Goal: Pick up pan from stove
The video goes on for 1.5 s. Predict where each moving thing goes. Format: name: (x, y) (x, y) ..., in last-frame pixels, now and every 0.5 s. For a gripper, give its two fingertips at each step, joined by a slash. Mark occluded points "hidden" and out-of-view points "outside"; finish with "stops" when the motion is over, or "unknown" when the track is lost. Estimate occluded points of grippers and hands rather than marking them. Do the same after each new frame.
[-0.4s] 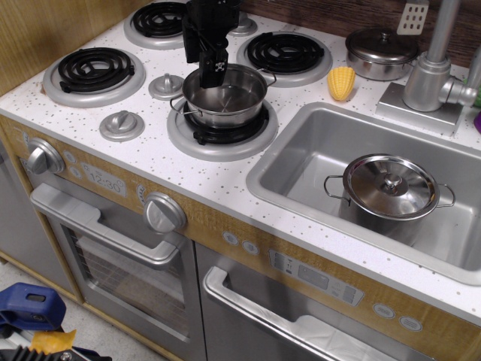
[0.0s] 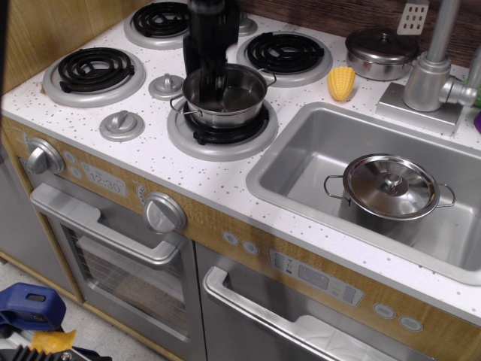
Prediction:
small open steel pan: (224, 97) (225, 100) (219, 107) (214, 91)
black robot gripper: (210, 106)/(192, 83) (203, 105)/(192, 89) (204, 99)/(198, 90) (199, 78)/(195, 71)

